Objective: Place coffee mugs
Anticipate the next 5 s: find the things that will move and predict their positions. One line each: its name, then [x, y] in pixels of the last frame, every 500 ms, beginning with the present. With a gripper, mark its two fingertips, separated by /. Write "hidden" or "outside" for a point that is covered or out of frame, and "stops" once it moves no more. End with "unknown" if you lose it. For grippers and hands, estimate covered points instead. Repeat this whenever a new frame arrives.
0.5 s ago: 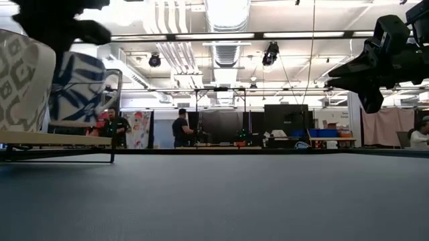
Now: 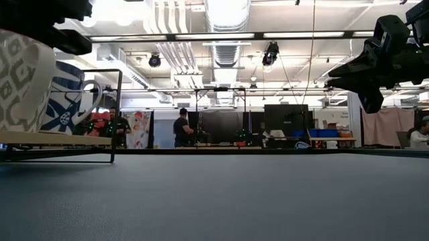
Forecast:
robot's left gripper: [32, 92]/[30, 92] [35, 95]/[32, 94] [31, 85]/[27, 84] [38, 75]/[25, 70] [66, 17]/[55, 11] [74, 7]/outside [74, 14]/[68, 7] outside outside outside [76, 4]/outside

